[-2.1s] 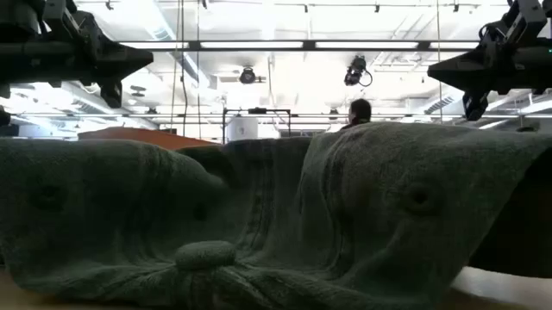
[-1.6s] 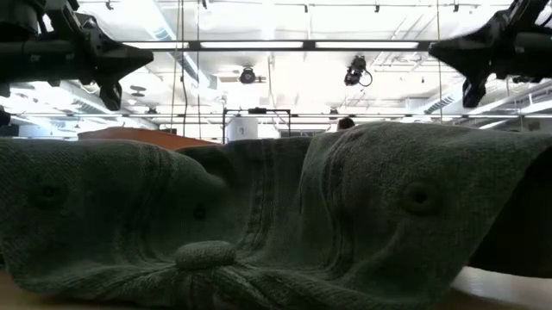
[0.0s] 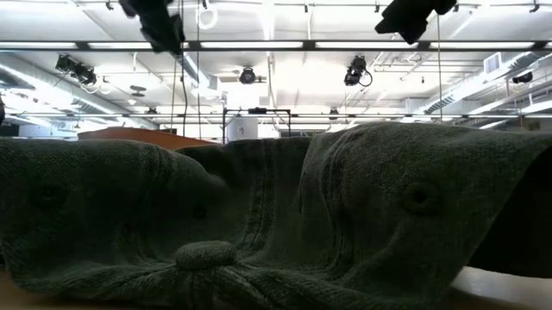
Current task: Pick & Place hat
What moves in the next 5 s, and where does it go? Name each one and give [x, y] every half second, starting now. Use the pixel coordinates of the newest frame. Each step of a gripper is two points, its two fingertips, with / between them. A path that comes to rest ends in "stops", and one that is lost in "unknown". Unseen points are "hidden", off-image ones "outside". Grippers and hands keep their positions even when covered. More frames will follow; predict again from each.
dark green baseball cap: hidden hidden hidden hidden [155, 99] [166, 76] hidden hidden hidden hidden hidden
orange plastic basket: [151, 165] [151, 165] [151, 165] [151, 165] [151, 165] [152, 165] [155, 165] [158, 165] [166, 165] stops
robot's left gripper: [178, 56]/[172, 43] [180, 137]/[168, 130] [168, 172]/[156, 173] [161, 170]/[160, 171] [183, 80]/[183, 79] [191, 74]/[190, 74] [168, 110]/[168, 111] [187, 148]/[186, 149] [190, 166]/[188, 167] [188, 157]/[182, 162] [198, 105]/[195, 101]
robot's right gripper: [383, 19]/[377, 31] [378, 16]/[372, 29] [377, 15]/[371, 28] [377, 15]/[371, 28] [377, 14]/[371, 27] outside/[363, 14] [365, 0]/[361, 14] stops

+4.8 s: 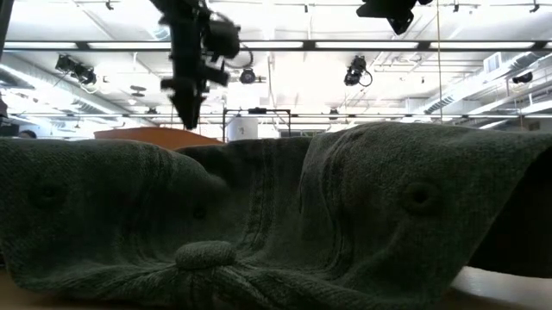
dark green baseball cap: [276, 215] [276, 215] [276, 215] [276, 215] [276, 215] [275, 215] [273, 214] [273, 214] [260, 218] [213, 115] [162, 59]
robot's left gripper: [194, 126]/[190, 127] [196, 42]/[192, 25] outside [180, 6]/outside [215, 87]/[204, 54] [231, 146]/[222, 130] [237, 139]/[227, 125] [230, 156]/[218, 151] [219, 186]/[213, 186] [213, 70]/[213, 69] [168, 51]/[168, 51]
robot's right gripper: [362, 0]/[358, 14] outside/[358, 9] outside outside outside outside outside outside stops

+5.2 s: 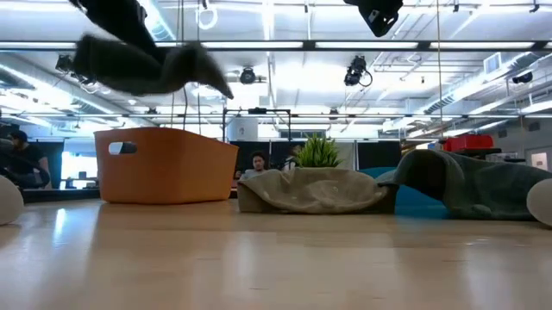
dark green baseball cap: [148, 67] [149, 101] hidden hidden hidden hidden hidden hidden hidden hidden hidden
robot's left gripper: [161, 59]/[161, 59] [155, 82]/[155, 82] [159, 97]/[159, 97] [171, 133]/[171, 133] [185, 150]/[184, 151] [185, 131]/[185, 132] [192, 86]/[195, 77] [203, 29]/[200, 6] outside outside outside
robot's right gripper: outside outside/[338, 12] [335, 9]/[331, 25] [335, 9]/[331, 25] [335, 10]/[331, 25] [335, 9]/[331, 25] [333, 2]/[329, 18] outside/[375, 9] [457, 64]/[443, 76] [441, 110]/[429, 113] [439, 172]/[429, 170]

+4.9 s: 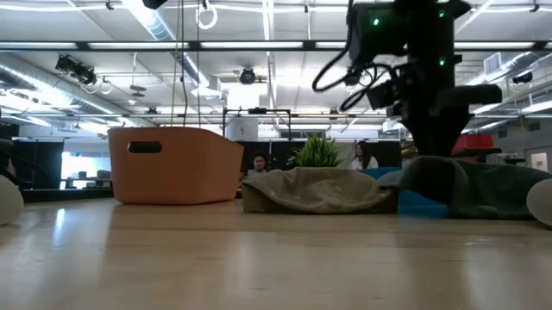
dark green baseball cap: [478, 188] [477, 174] [444, 141] [309, 50] [280, 53] [262, 46] [244, 62] [212, 70] [185, 78] [190, 90] [193, 106]
robot's left gripper: outside outside outside [217, 5]/outside [225, 22]/outside [235, 5]/outside [236, 3]/[237, 1] [196, 18]/[196, 17] [176, 44]/[176, 43] [191, 36]/[191, 35] [183, 92]/[183, 92]
robot's right gripper: [438, 168]/[427, 166] [428, 175]/[427, 175] [422, 122]/[422, 122] [301, 43]/[301, 43] [290, 44]/[291, 44] [272, 26]/[273, 26] [266, 19]/[271, 25] outside/[292, 3] outside/[293, 6] stops

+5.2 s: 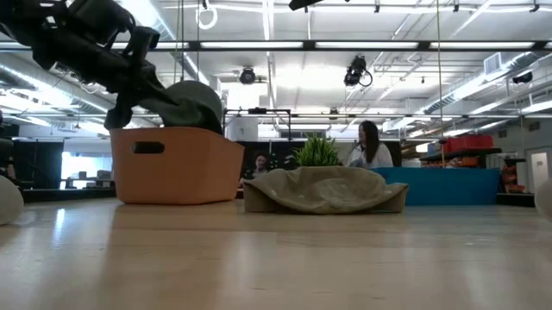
dark green baseball cap: [186, 115] [174, 118] [166, 114] [156, 114] [152, 115] [154, 115] [156, 115] [153, 122] [150, 128] [149, 134] [151, 138]
orange plastic basket: [175, 165] [168, 165] [167, 166] [167, 166] [157, 166] [151, 166] [152, 166] [155, 166] [159, 166] [162, 166] [165, 166]
robot's left gripper: [177, 108]/[178, 107] [174, 116]/[178, 107] [159, 111]/[168, 97] [134, 97]/[144, 87] [134, 103]/[137, 102] [175, 70]/[175, 69] [155, 95]/[156, 94] [139, 92]/[148, 85] [124, 80]/[129, 77] [155, 134]/[155, 134] [151, 162]/[151, 162]
robot's right gripper: outside/[293, 8] outside/[292, 6] outside/[292, 6] outside/[291, 5] outside outside outside outside [243, 9]/[243, 10] [245, 14]/[245, 14] [246, 16]/[246, 16]

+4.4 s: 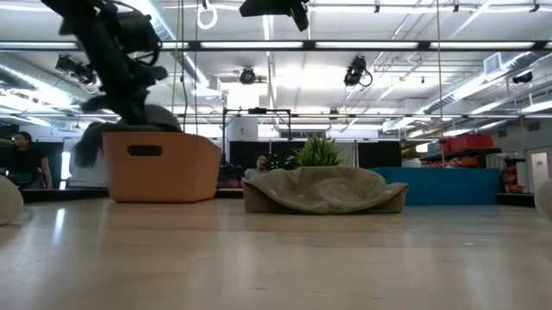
tan baseball cap: [323, 191] [323, 191] [323, 191] [323, 191] [323, 191] [323, 191] [331, 170] [350, 133] [382, 90] [402, 117] [414, 171]
robot's left gripper: [146, 131]/[146, 131] [148, 165]/[148, 165] [166, 97]/[166, 97] [164, 31]/[165, 19] [176, 13]/outside [171, 6]/outside stops
robot's right gripper: [244, 12]/[244, 12] [246, 16]/[246, 16] [249, 17]/[249, 17] [319, 9]/[319, 11] [315, 96]/[315, 101] [315, 172]/[315, 167] [316, 181]/[317, 178] [339, 111]/[339, 111] [395, 75]/[396, 75] [428, 121]/[428, 120] [434, 160]/[435, 160]

